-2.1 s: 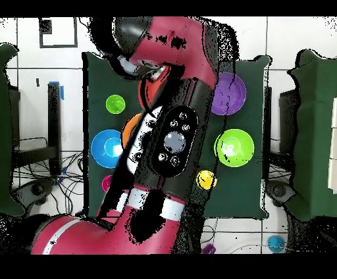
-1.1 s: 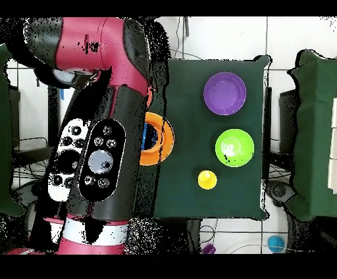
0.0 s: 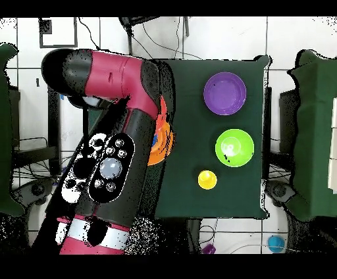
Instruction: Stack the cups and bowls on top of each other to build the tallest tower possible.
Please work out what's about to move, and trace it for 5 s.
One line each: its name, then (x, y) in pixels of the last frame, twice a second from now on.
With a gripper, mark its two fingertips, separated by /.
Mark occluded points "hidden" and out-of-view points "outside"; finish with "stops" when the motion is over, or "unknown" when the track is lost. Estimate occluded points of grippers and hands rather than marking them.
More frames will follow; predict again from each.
red bowl: (139, 110) (145, 113) (148, 115) (150, 117) (148, 118) (143, 121) (141, 121) (141, 120) (141, 123) (143, 130) (140, 136)
gripper: (125, 97)/(125, 97) (132, 101)/(132, 101) (137, 102)/(137, 102) (138, 105)/(138, 105) (137, 107)/(137, 107) (131, 109)/(131, 109) (129, 110)/(129, 110) (132, 108)/(132, 108) (132, 111)/(132, 111) (129, 119)/(129, 119) (126, 124)/(126, 124)

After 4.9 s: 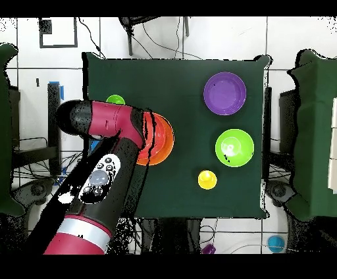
gripper: (126, 123)/(126, 123) (127, 128)/(127, 128) (128, 127)/(128, 127) (132, 125)/(132, 125) (132, 125)/(132, 125) (128, 122)/(136, 128) (127, 123)/(136, 128) (127, 122)/(136, 128) (122, 122)/(131, 128) (116, 116)/(126, 122) (115, 112)/(125, 118)

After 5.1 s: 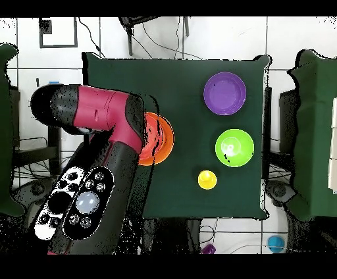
gripper: (115, 112)/(125, 118) (121, 93)/(132, 99) (122, 78)/(134, 85) (122, 74)/(134, 81) (130, 73)/(142, 81) (147, 70)/(159, 78) (152, 70)/(164, 78) (152, 71)/(163, 78) (156, 77)/(166, 84) (159, 85)/(169, 92) (159, 89)/(169, 96)

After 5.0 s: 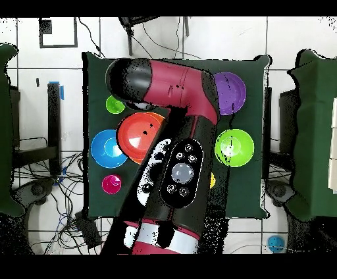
gripper: (159, 89)/(169, 96) (157, 88)/(168, 95) (155, 88)/(165, 95) (154, 88)/(164, 94) (153, 89)/(164, 96) (153, 92)/(164, 99) (154, 96)/(164, 102) (155, 96)/(165, 103) (155, 96)/(165, 103) (155, 97)/(165, 103) (159, 98)/(169, 105)

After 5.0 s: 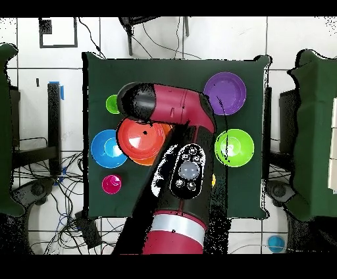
gripper: (159, 99)/(169, 105) (164, 105)/(173, 111) (164, 109)/(174, 114) (158, 116)/(168, 122) (157, 123)/(166, 128) (155, 129)/(165, 134) (155, 137)/(164, 143) (155, 141)/(164, 147) stops

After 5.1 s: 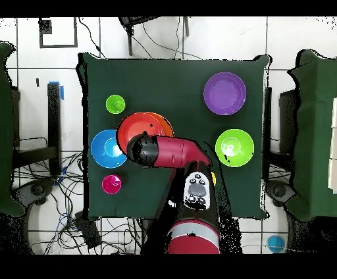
red bowl: (141, 137) (142, 138) (142, 138) (143, 138) (145, 139) (147, 141) stops
gripper: (156, 144)/(165, 149) (156, 145)/(165, 150) (156, 145)/(164, 150) (156, 145)/(166, 150) (159, 145)/(168, 150) (163, 146)/(172, 151) (163, 146)/(173, 151) (163, 146)/(173, 151) (167, 144)/(176, 149) (170, 142)/(179, 147) (169, 142)/(179, 147)

